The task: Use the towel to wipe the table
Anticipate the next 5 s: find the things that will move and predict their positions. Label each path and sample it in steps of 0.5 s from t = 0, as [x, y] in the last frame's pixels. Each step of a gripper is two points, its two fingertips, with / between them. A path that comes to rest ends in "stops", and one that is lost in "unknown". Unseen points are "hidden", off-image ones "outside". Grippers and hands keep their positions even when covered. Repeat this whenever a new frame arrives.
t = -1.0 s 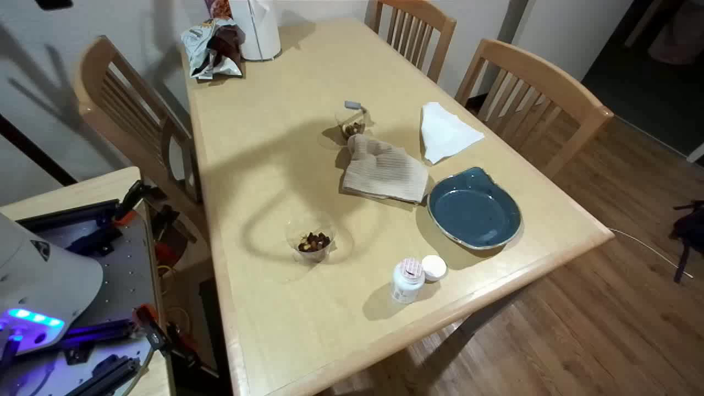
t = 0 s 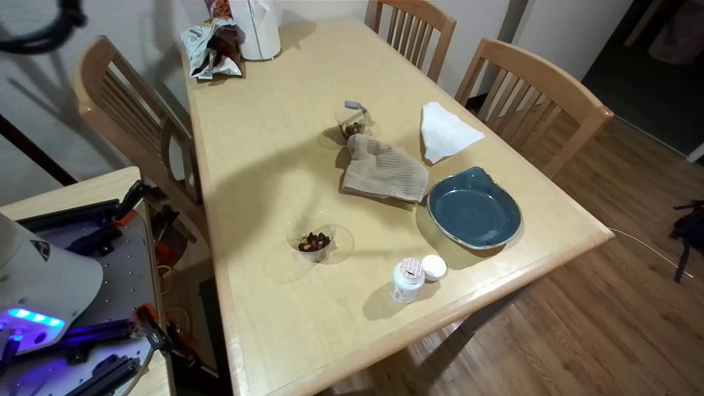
gripper: outside [343, 24]/[289, 21] [338, 47]/[284, 41] [334, 88]/[279, 81] [346, 95]/[291, 91] [374, 115]/[325, 124] [373, 108]/[335, 124] [375, 118]/[340, 135] [383, 96]/[352, 112] [378, 104]/[342, 116] [357, 149]/[322, 152]

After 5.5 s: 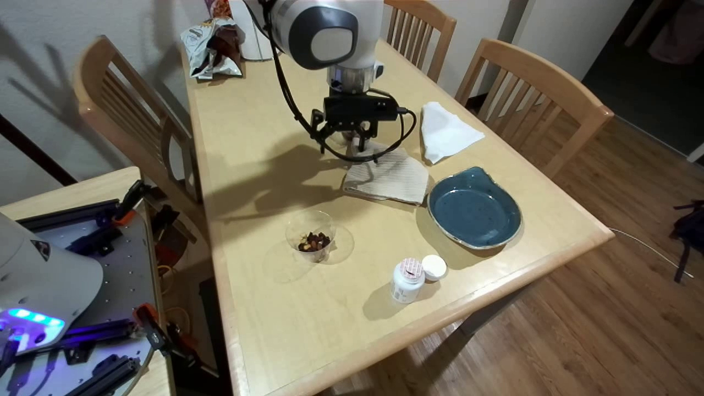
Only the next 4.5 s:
gripper: [359, 151]/[324, 152] [357, 153]/[327, 154] [348, 155]/[335, 155] [339, 155]/[334, 155] [338, 147]/[317, 148] [305, 95]/[269, 95] [305, 92]/[268, 92] [328, 100]/[290, 100] [359, 123]/[320, 124] [378, 134]/[340, 136]

